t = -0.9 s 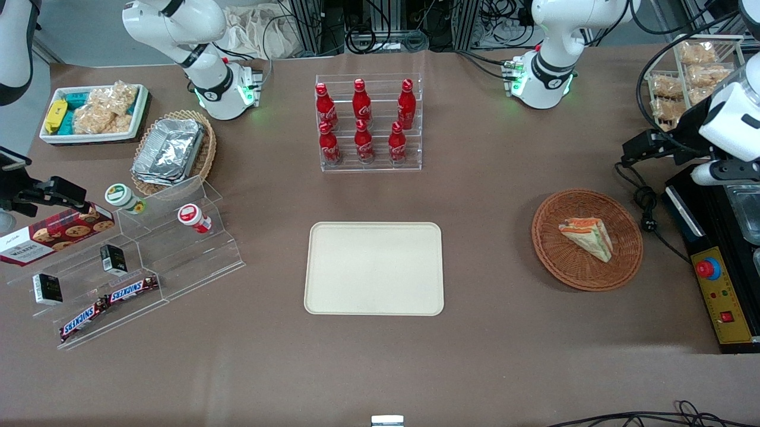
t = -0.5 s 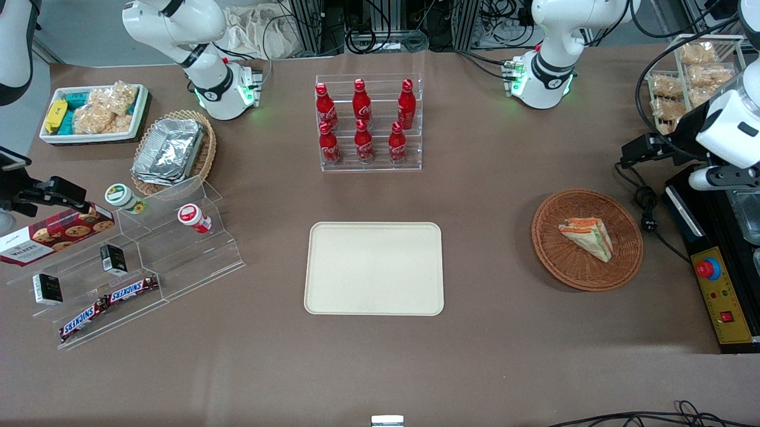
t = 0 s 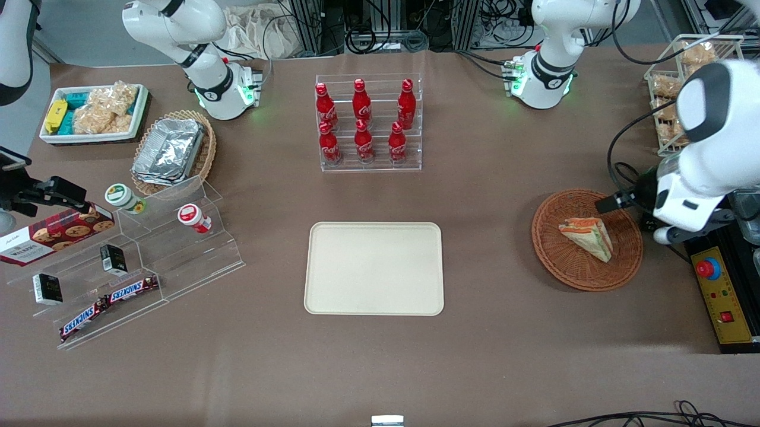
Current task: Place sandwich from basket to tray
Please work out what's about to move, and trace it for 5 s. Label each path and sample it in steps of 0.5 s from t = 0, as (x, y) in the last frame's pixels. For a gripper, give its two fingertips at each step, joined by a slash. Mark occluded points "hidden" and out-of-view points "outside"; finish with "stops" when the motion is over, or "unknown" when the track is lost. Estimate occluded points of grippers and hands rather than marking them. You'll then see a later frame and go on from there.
triangular sandwich: (589, 237) (589, 237) (589, 237) (598, 236) (600, 232) (531, 235) (458, 251) (431, 259) (423, 258) (416, 257) (416, 257)
gripper: (599, 213)/(635, 199) (588, 225)/(614, 207) (578, 242)/(598, 222) (587, 239)/(595, 231) (607, 224)/(614, 220) (523, 224)/(531, 221) (445, 237)/(452, 236) (414, 248)/(427, 248) (407, 257)/(439, 255) (489, 238)/(527, 228) (577, 172)/(623, 167)

